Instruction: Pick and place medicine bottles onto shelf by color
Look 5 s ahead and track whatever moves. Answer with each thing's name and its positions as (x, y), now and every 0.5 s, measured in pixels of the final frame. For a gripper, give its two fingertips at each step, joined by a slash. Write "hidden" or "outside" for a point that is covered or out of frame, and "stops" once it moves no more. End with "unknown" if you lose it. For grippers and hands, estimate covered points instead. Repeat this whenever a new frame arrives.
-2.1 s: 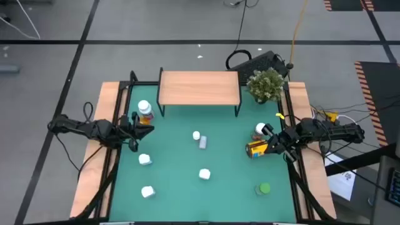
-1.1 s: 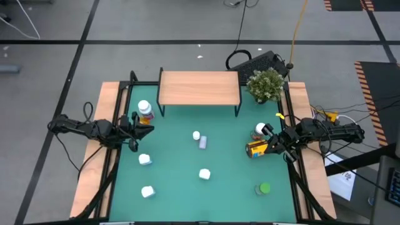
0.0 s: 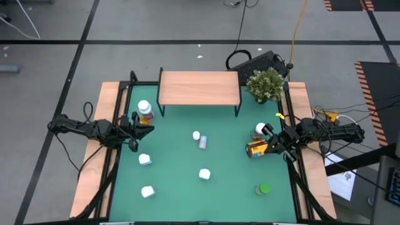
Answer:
robot's left gripper: (155, 128)/(155, 129) (155, 127)/(155, 128) (152, 125)/(152, 126) (152, 112)/(152, 113) (149, 104)/(152, 108) (146, 103)/(152, 108) (154, 115)/(159, 122) (157, 118)/(162, 124) (151, 105)/(157, 111) (142, 98)/(150, 104) (137, 97)/(150, 103)
robot's right gripper: (262, 154)/(262, 154) (262, 154)/(262, 154) (252, 130)/(252, 130) (261, 106)/(262, 105) (262, 99)/(267, 95) (254, 99)/(259, 95) (245, 115)/(247, 109) (248, 100)/(254, 93) (238, 105)/(242, 96) (244, 116)/(245, 107) (240, 117)/(242, 109)

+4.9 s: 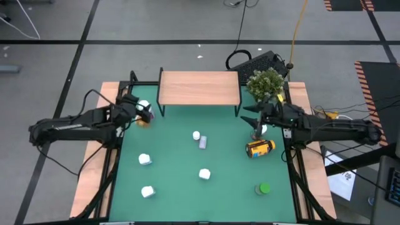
white bottle with purple label: (146, 111) (146, 111) (146, 110) (144, 105) (145, 86) (157, 62) (163, 64) (169, 66) stops
robot's left gripper: (139, 98)/(151, 104) (137, 99)/(150, 105) (137, 101)/(150, 107) (140, 104)/(148, 107) (140, 77)/(149, 82) (158, 52)/(166, 58) (165, 57)/(173, 62) (166, 60)/(174, 65) (161, 57)/(173, 65) (145, 73)/(156, 84) (150, 124)/(156, 135)

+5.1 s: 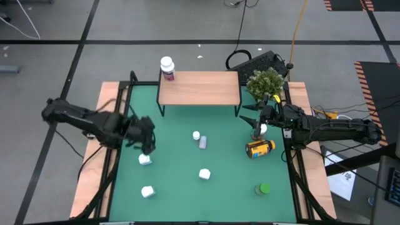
clear bottle with green label and white cap: (259, 132) (259, 132) (259, 132) (259, 132) (259, 132) (255, 132) (247, 132) (236, 132) (226, 133) (224, 134) (222, 135)
robot's left gripper: (148, 133)/(154, 143) (183, 152)/(184, 165) (188, 141)/(191, 153) (191, 134)/(194, 146) (191, 135)/(194, 147) (190, 136)/(194, 147) (192, 134)/(196, 146) (198, 127)/(201, 139) stops
robot's right gripper: (240, 116)/(242, 107) (240, 113)/(242, 104) (239, 121)/(241, 113) (263, 129)/(267, 120) (265, 138)/(269, 127) (257, 137)/(262, 128) (242, 135)/(245, 127) (238, 139)/(239, 130) (233, 139)/(234, 130) stops

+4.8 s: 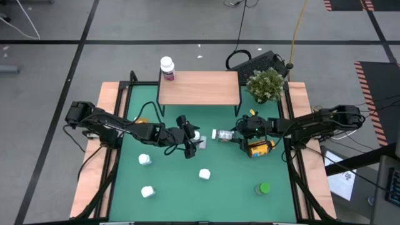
clear bottle with green label and white cap: (223, 135) (221, 136) (221, 137) (231, 148) (230, 150) (229, 151) (232, 153) (231, 153) (226, 153) (224, 154) (225, 156)
robot's left gripper: (200, 128)/(203, 140) (199, 127)/(203, 139) (203, 125)/(206, 137) (203, 125)/(206, 138) (202, 124)/(205, 137) (202, 124)/(205, 137) (202, 125)/(205, 137) (202, 125)/(205, 137) (212, 140)/(210, 154) (219, 146)/(215, 163) (224, 152)/(219, 164)
robot's right gripper: (230, 140)/(231, 132) (230, 139)/(229, 129) (231, 137)/(228, 126) (230, 139)/(230, 130) (234, 152)/(232, 141) (235, 154)/(233, 144) (240, 160)/(238, 148) (235, 158)/(232, 148) (230, 159)/(221, 149) (227, 160)/(218, 151) (231, 163)/(221, 154)

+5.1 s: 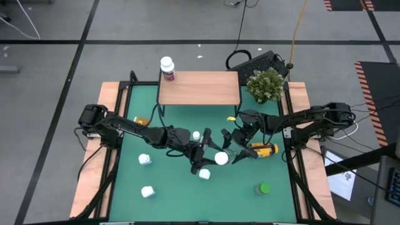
clear bottle with green label and white cap: (226, 157) (225, 156) (225, 157) (225, 152) (210, 133) (195, 115) (183, 100) (171, 85) (169, 83) stops
robot's left gripper: (224, 152)/(220, 163) (226, 150)/(220, 166) (227, 154)/(222, 165) (227, 151)/(223, 161) (215, 124)/(217, 136) (180, 83)/(186, 92) (167, 74)/(174, 81) (167, 75)/(175, 81) (165, 73)/(173, 78) (164, 72)/(175, 80) (164, 72)/(174, 85)
robot's right gripper: (231, 163)/(221, 154) (231, 163)/(220, 154) (231, 163)/(220, 154) (229, 161)/(218, 151) (222, 142)/(219, 127) (226, 136)/(226, 121) (226, 136)/(226, 121) stops

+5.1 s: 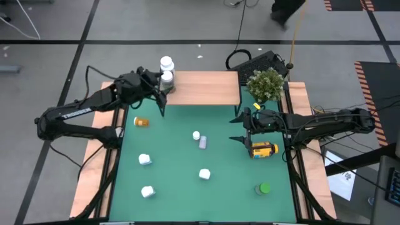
brown bottle with yellow label and cap: (262, 150) (262, 150) (262, 152) (257, 153) (245, 148) (230, 135) (225, 125) (236, 118) (234, 117) (228, 122) (226, 124)
robot's left gripper: (165, 74)/(174, 87) (188, 106)/(193, 122) (196, 111)/(201, 126) (196, 110)/(201, 126) (196, 111)/(201, 126) (200, 114)/(204, 129) (206, 114)/(210, 130) (224, 116)/(227, 133) (225, 118)/(227, 136) (225, 123)/(227, 136) (218, 120)/(220, 131)
robot's right gripper: (230, 138)/(230, 124) (255, 151)/(257, 138) (261, 156)/(264, 144) (255, 158)/(257, 147) (236, 157)/(236, 146) (221, 144)/(220, 130) (231, 129)/(230, 113) (240, 124)/(238, 109) (231, 126)/(229, 110) (228, 130)/(226, 114) (223, 132)/(221, 115)

